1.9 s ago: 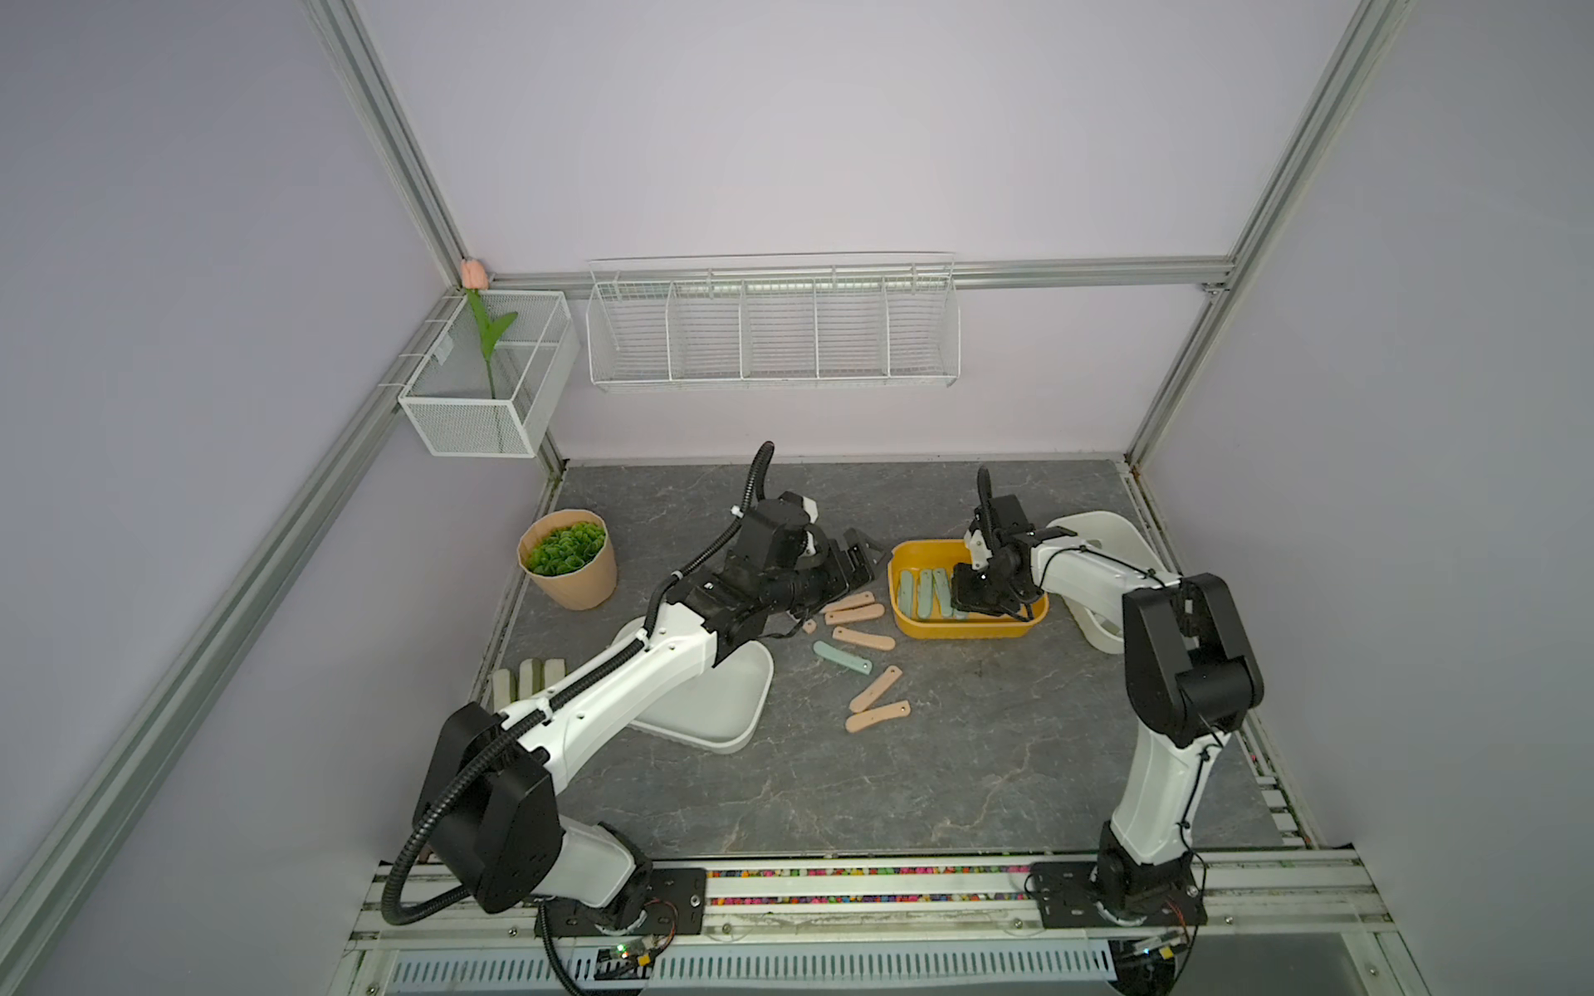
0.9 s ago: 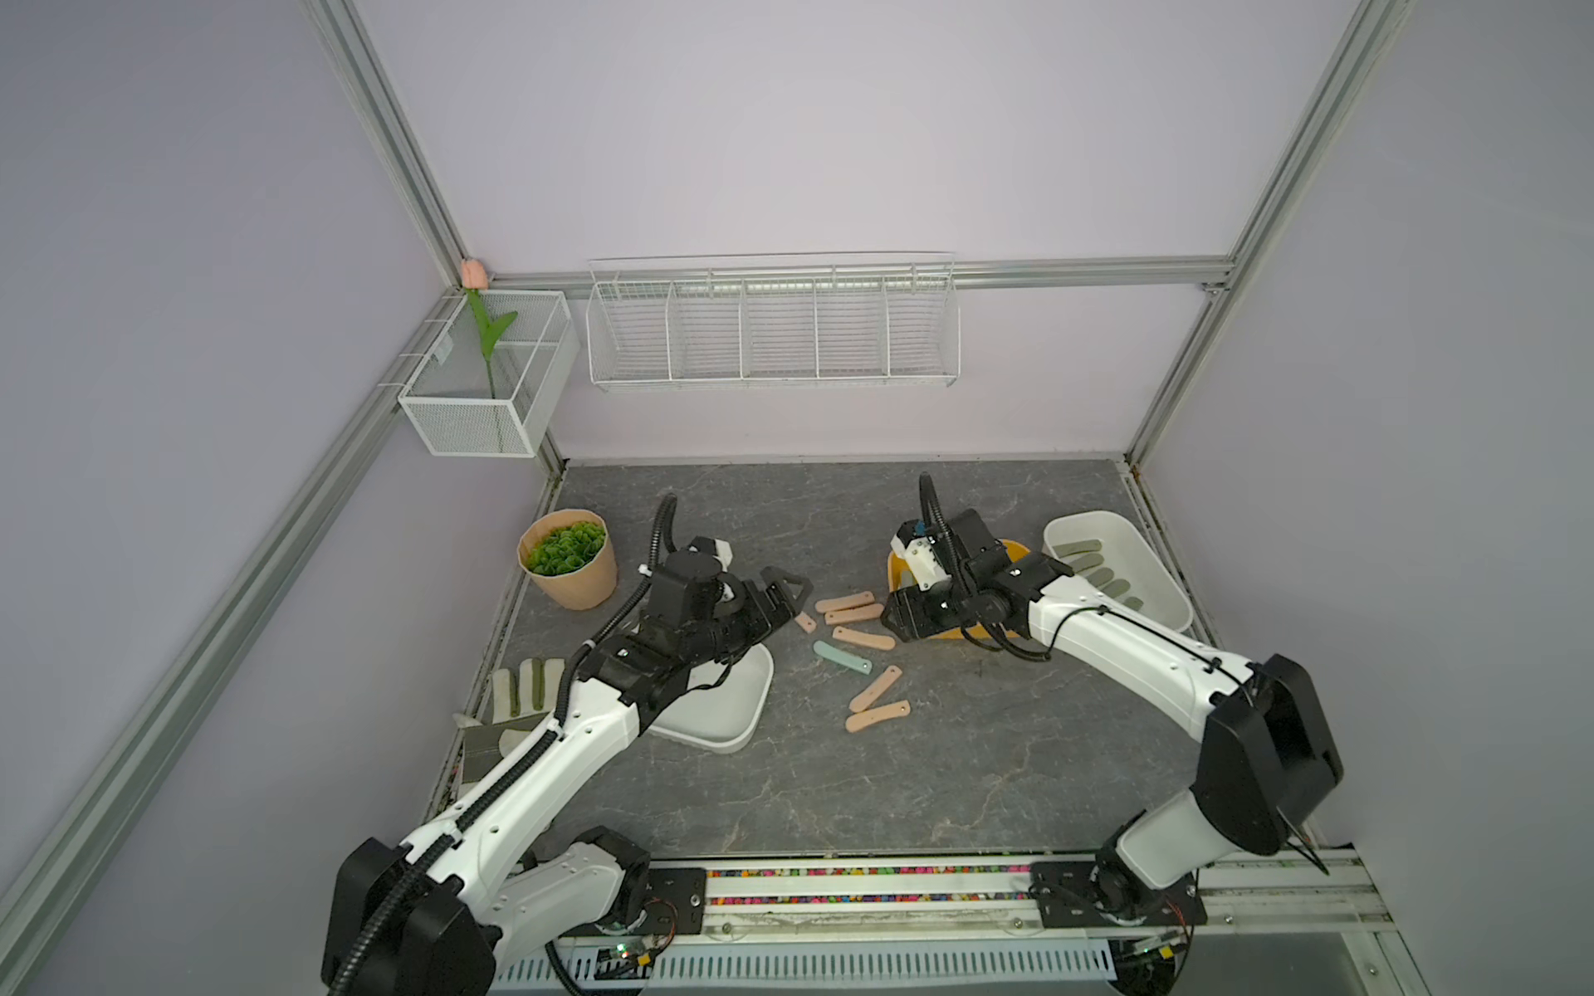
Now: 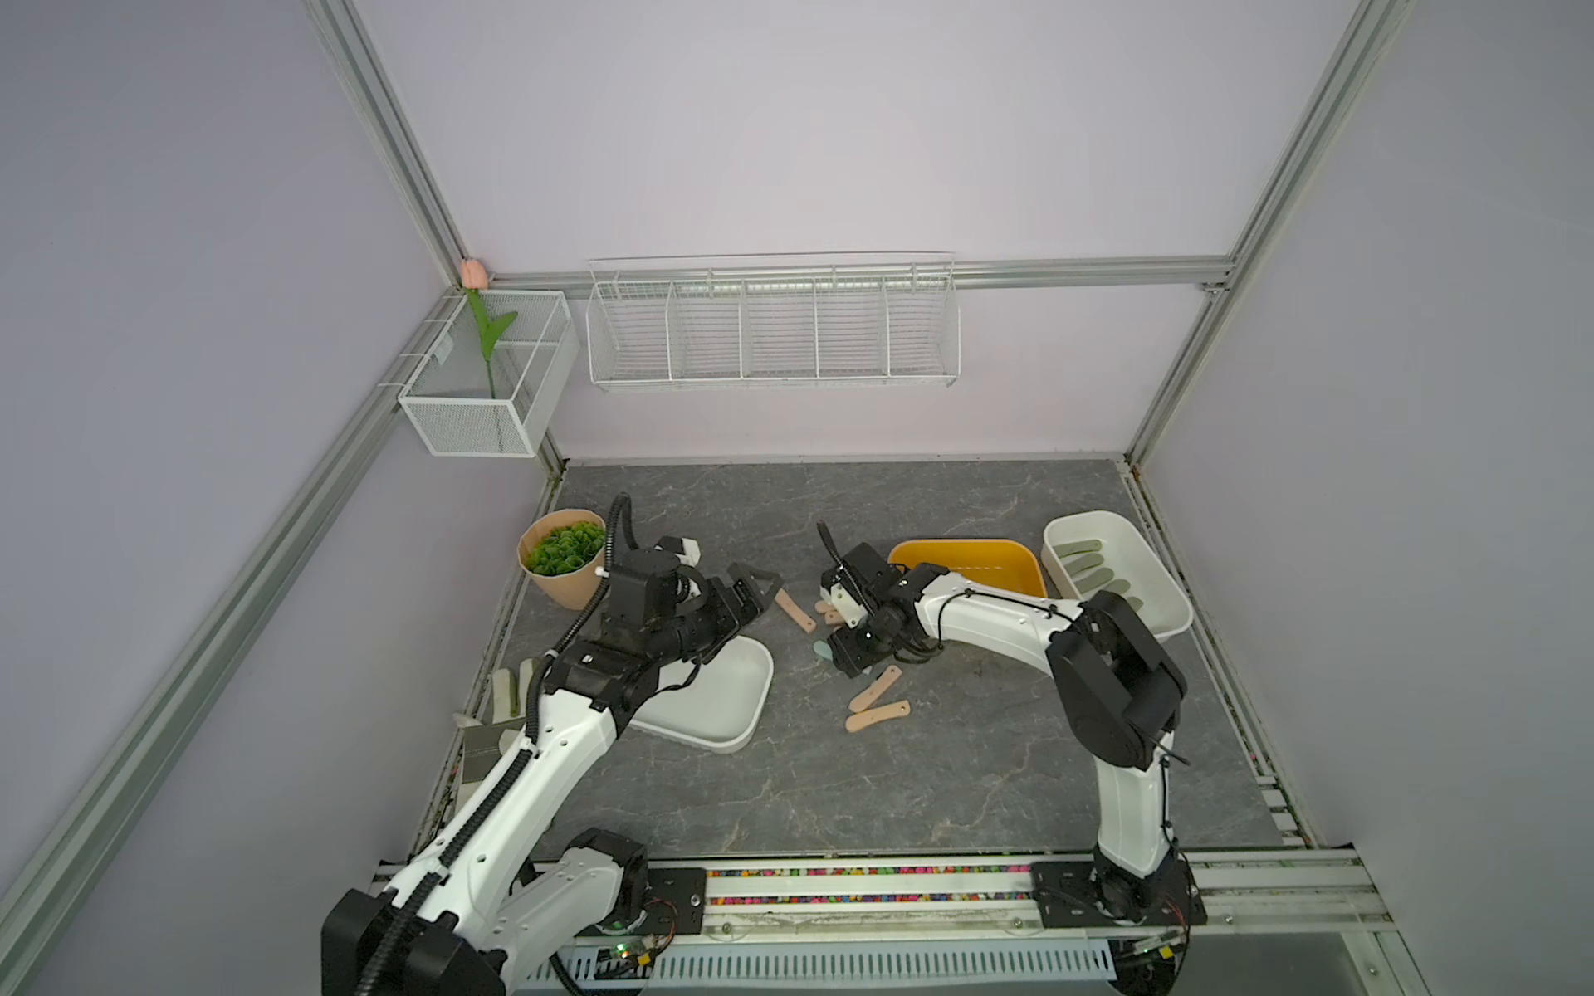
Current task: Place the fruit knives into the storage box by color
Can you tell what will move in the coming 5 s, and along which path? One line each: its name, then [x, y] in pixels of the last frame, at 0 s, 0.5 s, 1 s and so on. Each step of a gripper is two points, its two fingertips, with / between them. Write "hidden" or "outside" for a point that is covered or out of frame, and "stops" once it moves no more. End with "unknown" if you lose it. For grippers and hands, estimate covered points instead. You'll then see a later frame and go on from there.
teal fruit knife: [842, 657] hidden hidden [834, 670] [832, 670] [829, 662] hidden hidden [984, 581] [979, 589] [977, 593]
robot's left gripper: [739, 619]/[779, 580] [737, 619]/[777, 581] [737, 618]/[777, 580] [737, 618]/[777, 580] [737, 618]/[777, 580] [736, 598]/[775, 559] [741, 585]/[779, 544] [809, 561]/[850, 525] [847, 561]/[890, 527] [858, 566]/[901, 534] [861, 560]/[904, 527]
robot's right gripper: [836, 665]/[865, 648] [826, 681]/[853, 663] [823, 692]/[850, 672] [822, 681]/[841, 666] [819, 673]/[832, 664] [819, 664]/[833, 656] [863, 594]/[878, 590] [953, 565]/[968, 566] [973, 581]/[987, 583] stops

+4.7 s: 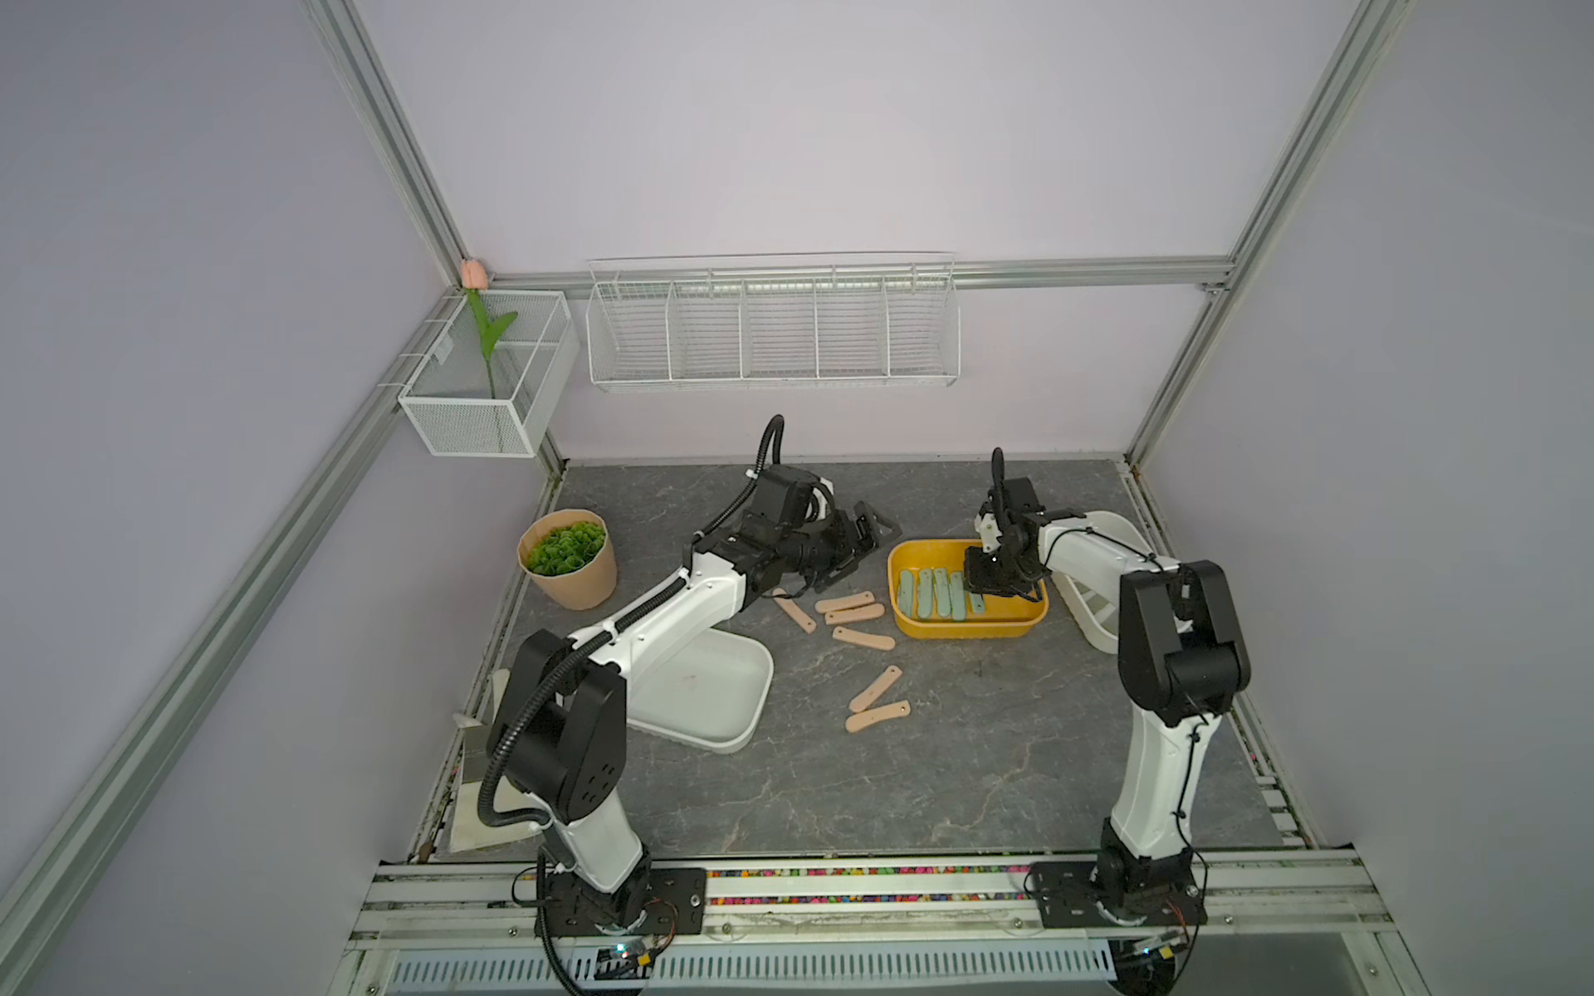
robot's left gripper: [858, 565]/[901, 532] [862, 561]/[905, 528] [849, 562]/[894, 531] [792, 583]/[836, 551] [781, 597]/[826, 566] [736, 654]/[789, 624] [729, 681]/[784, 650] [756, 668]/[809, 640] [791, 623]/[842, 596] [691, 594]/[736, 556] [673, 606]/[715, 566]
robot's right gripper: [966, 587]/[980, 588] [972, 578]/[994, 581] [971, 547]/[1008, 551] [952, 655]/[996, 657] [953, 656]/[987, 660] [940, 622]/[972, 627] [933, 601]/[964, 607] [921, 606]/[952, 611] [869, 655]/[910, 653] [785, 661]/[835, 655] [780, 666]/[808, 663]

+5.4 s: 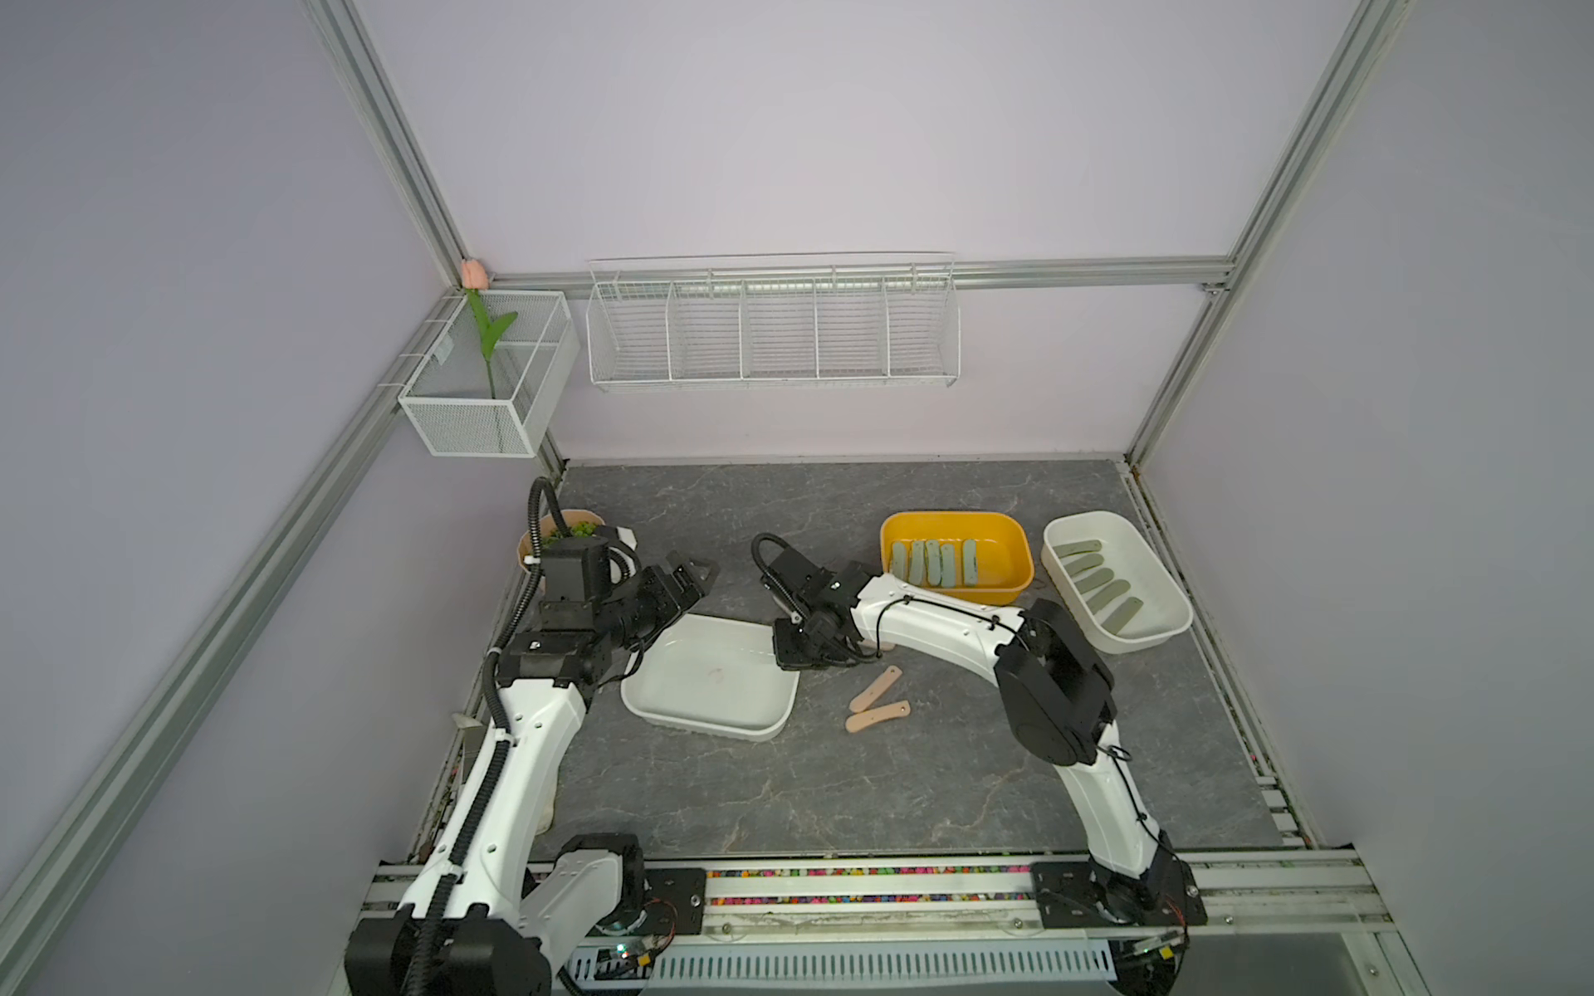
white storage box: [712, 675] [739, 654] [840, 622] [951, 633] [981, 659] [990, 667] [992, 663] [993, 657] stops
robot's left gripper: [675, 607]/[717, 567] [677, 604]/[718, 565] [680, 595]/[719, 556] [716, 583]/[757, 547] [731, 574]/[771, 539] [741, 566]/[780, 531] [754, 579]/[794, 546] [770, 604]/[815, 573] [765, 610]/[811, 577] [763, 612]/[809, 580] [754, 618]/[802, 586]
robot's right gripper: [789, 662]/[797, 661] [802, 640]/[806, 640] [926, 613]/[930, 613] [1029, 624]/[1033, 625] [1059, 645]/[1064, 645] [1060, 647]/[1088, 646] [1024, 623]/[1068, 623] [984, 647]/[1022, 648] [995, 622]/[1031, 624] [984, 614]/[1025, 614] [904, 704]/[957, 692]

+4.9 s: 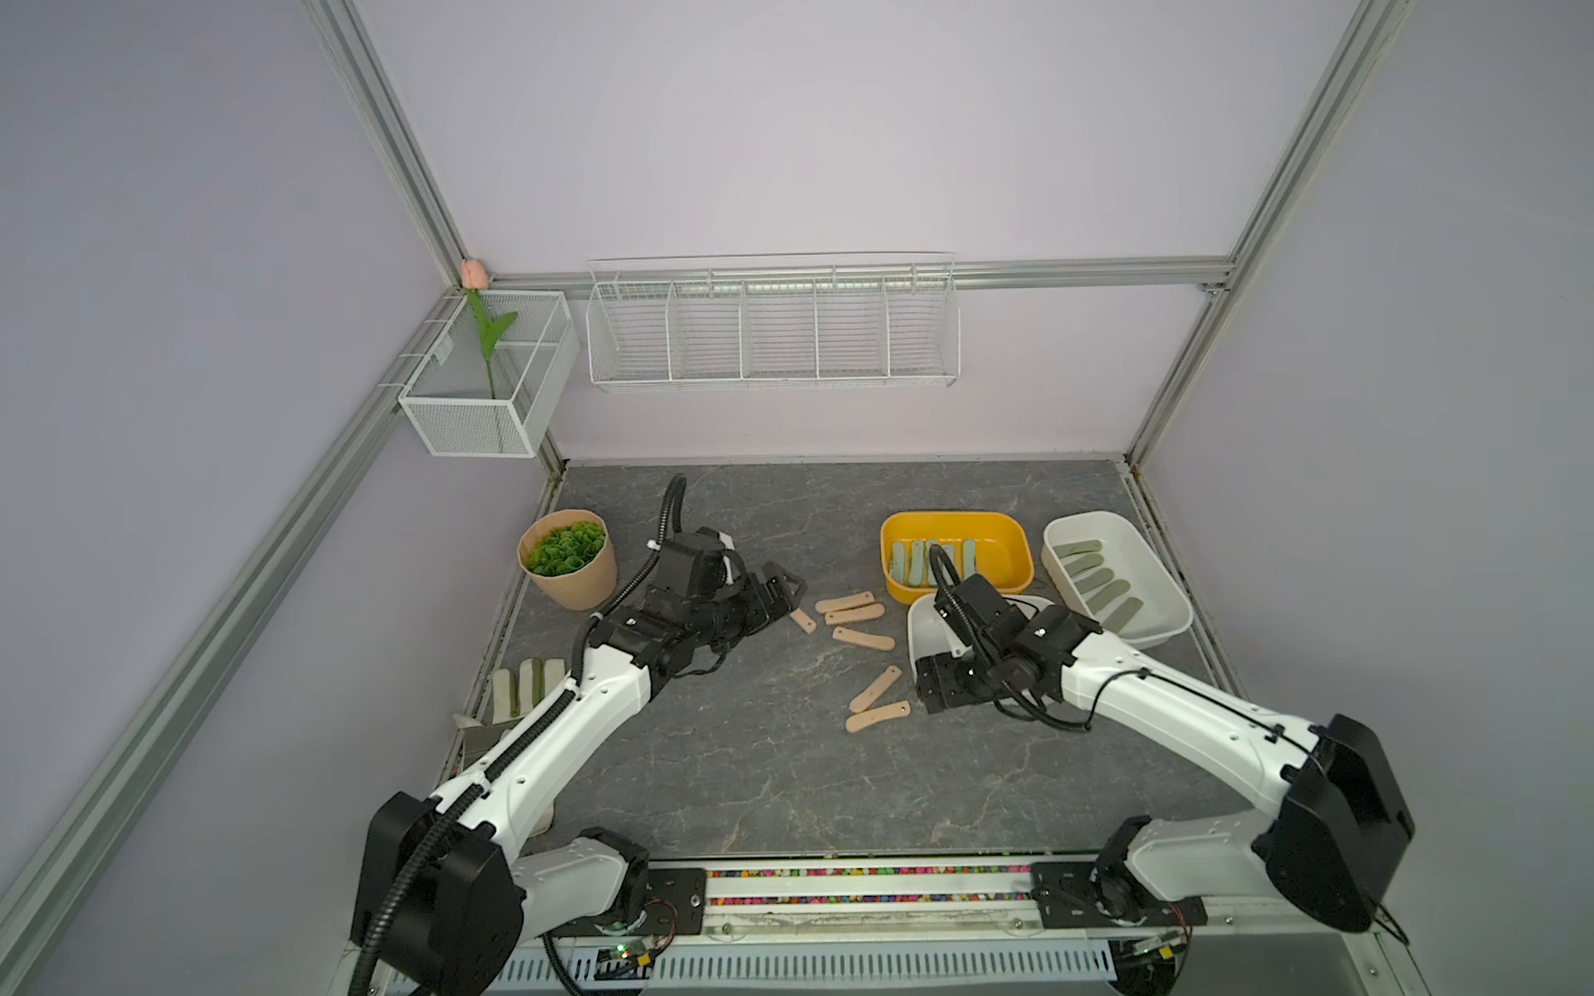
pink fruit knife: [874, 687] hidden hidden [854, 685] hidden hidden [837, 683] stops
robot's right gripper: [919, 691]/[970, 681] [868, 713]/[921, 699] [842, 706]/[894, 693] [804, 694]/[852, 682] [831, 741]/[884, 726] [843, 739]/[896, 726] [824, 710]/[872, 696] [858, 734]/[902, 713] [862, 729]/[887, 714] [867, 729]/[881, 720] [878, 695]/[893, 688]

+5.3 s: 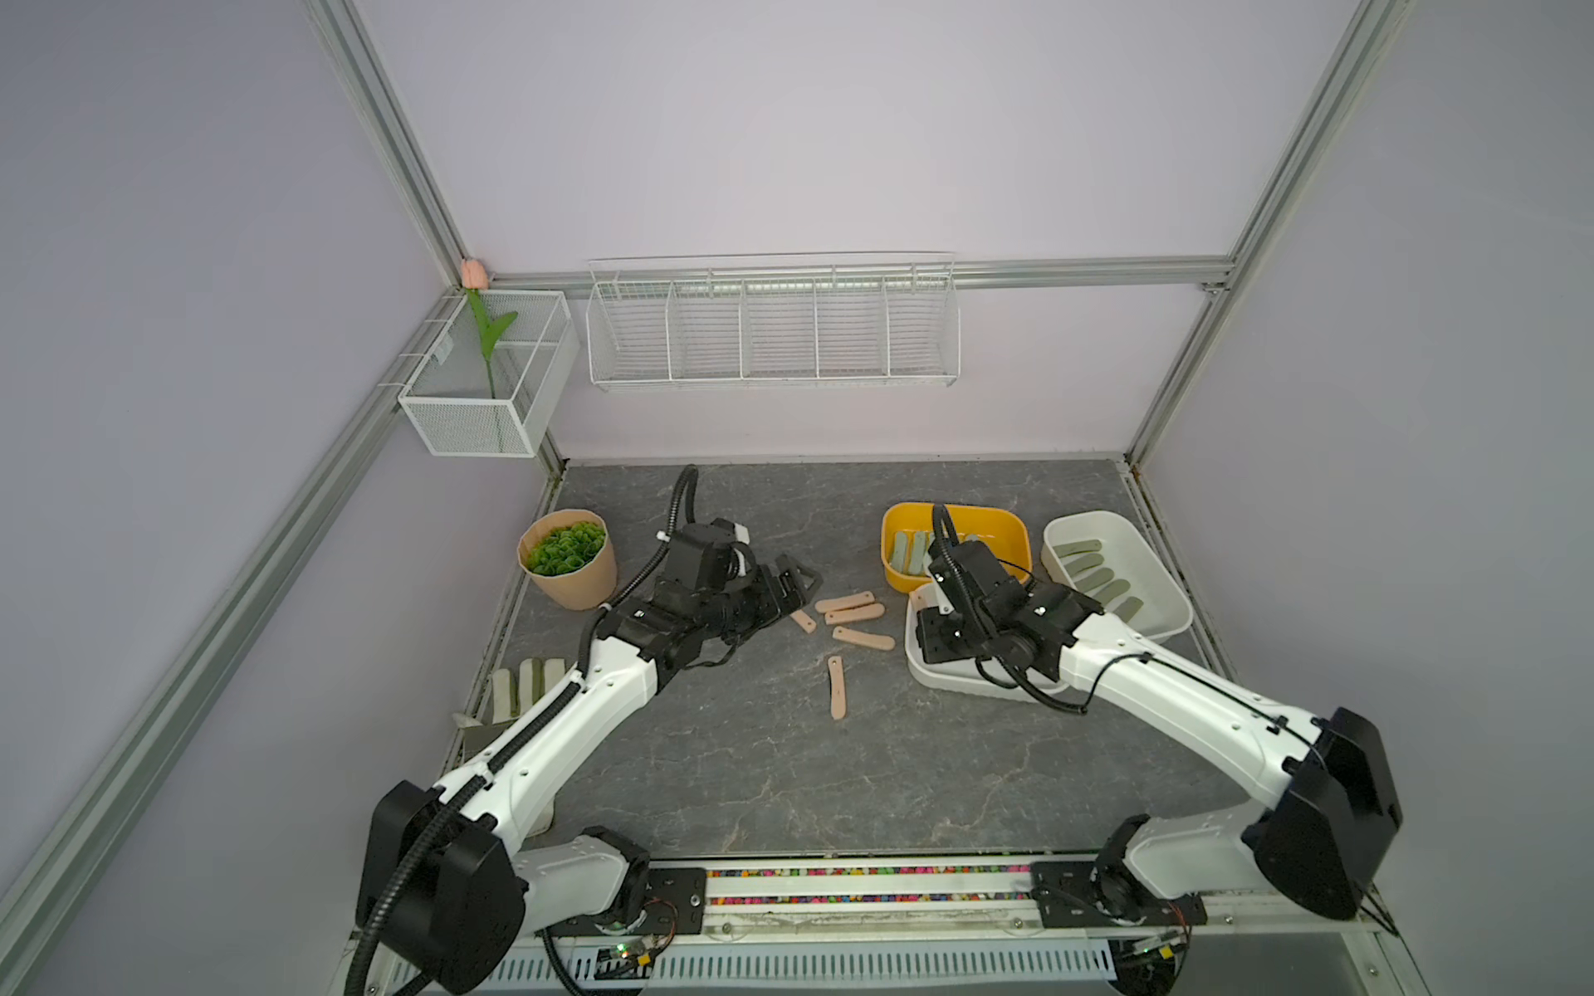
robot's left gripper: [772, 610]/[820, 579] [837, 596]/[888, 570] [866, 604]/[917, 580] [881, 610]/[931, 587] [891, 615]/[941, 593] [905, 643]/[957, 623] [932, 659]/[986, 640] [842, 618]/[891, 591] [730, 623]/[772, 585] [720, 627]/[762, 588] [720, 631]/[762, 593]
robot's right gripper: [917, 636]/[933, 633] [929, 636]/[943, 638] [923, 640]/[936, 645] [911, 639]/[937, 649] [955, 604]/[998, 623] [1001, 606]/[1050, 629] [1004, 613]/[1052, 635] [933, 645]/[983, 652] [843, 679]/[892, 668] [820, 696]/[863, 681] [829, 703]/[860, 691]

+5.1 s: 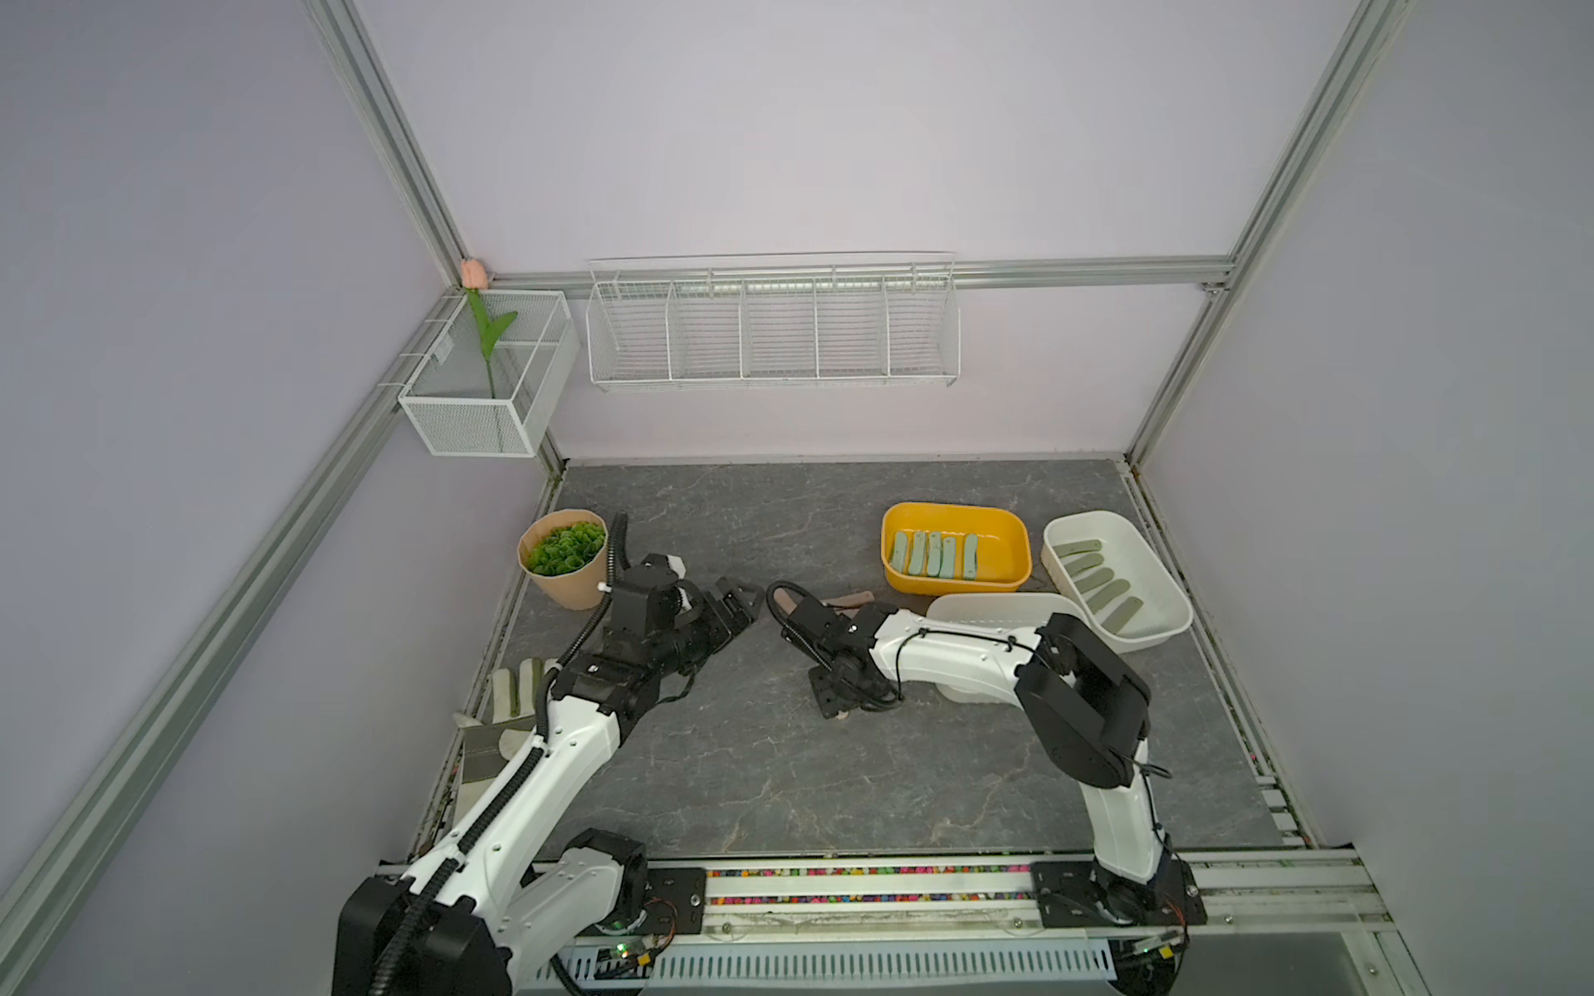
pink fruit knife: [837, 687] [837, 687] [842, 682] hidden hidden hidden [969, 652] stops
robot's left gripper: [720, 631]/[762, 593] [720, 631]/[762, 592] [720, 628]/[761, 590] [742, 601]/[784, 565] [838, 588]/[889, 562] [862, 601]/[915, 578] [863, 599]/[916, 576] [862, 599]/[916, 577] [798, 602]/[846, 572] [737, 617]/[779, 579] [740, 619]/[781, 582]
robot's right gripper: [829, 702]/[859, 691] [834, 697]/[850, 691] [838, 688]/[853, 683] [898, 627]/[914, 626] [977, 642]/[991, 644] [965, 651]/[977, 652] [959, 656]/[972, 657] [953, 657]/[978, 658] [932, 614]/[975, 614] [869, 637]/[914, 627] [853, 638]/[897, 629]

